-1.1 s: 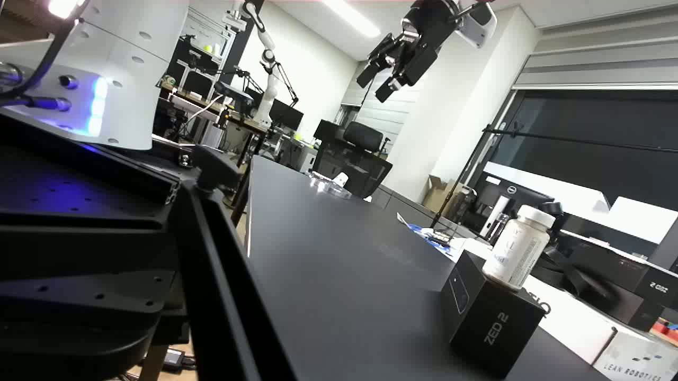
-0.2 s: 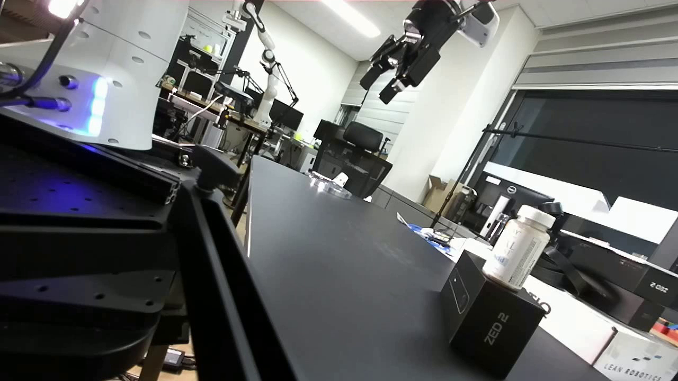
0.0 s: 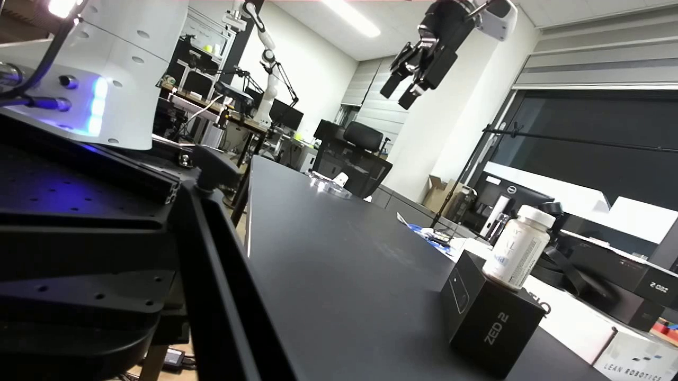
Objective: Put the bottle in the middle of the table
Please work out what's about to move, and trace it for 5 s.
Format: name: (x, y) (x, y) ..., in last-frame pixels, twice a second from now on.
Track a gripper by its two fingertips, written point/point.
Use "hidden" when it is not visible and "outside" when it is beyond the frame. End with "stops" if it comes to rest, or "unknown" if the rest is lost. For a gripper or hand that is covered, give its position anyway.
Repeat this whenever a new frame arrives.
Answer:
white pill bottle: (518, 248) (518, 248) (518, 248) (518, 248) (518, 248) (517, 247) (511, 240) (503, 210) (459, 197) (385, 198) (348, 201)
black robot gripper: (385, 95)/(404, 107) (453, 107)/(472, 110) (524, 122)/(551, 119) (586, 155)/(625, 150) (570, 199)/(603, 204) (538, 215)/(561, 227) (507, 215)/(526, 235) (499, 190)/(516, 207) (455, 181)/(470, 195) (380, 186)/(394, 198) (345, 185)/(359, 198)

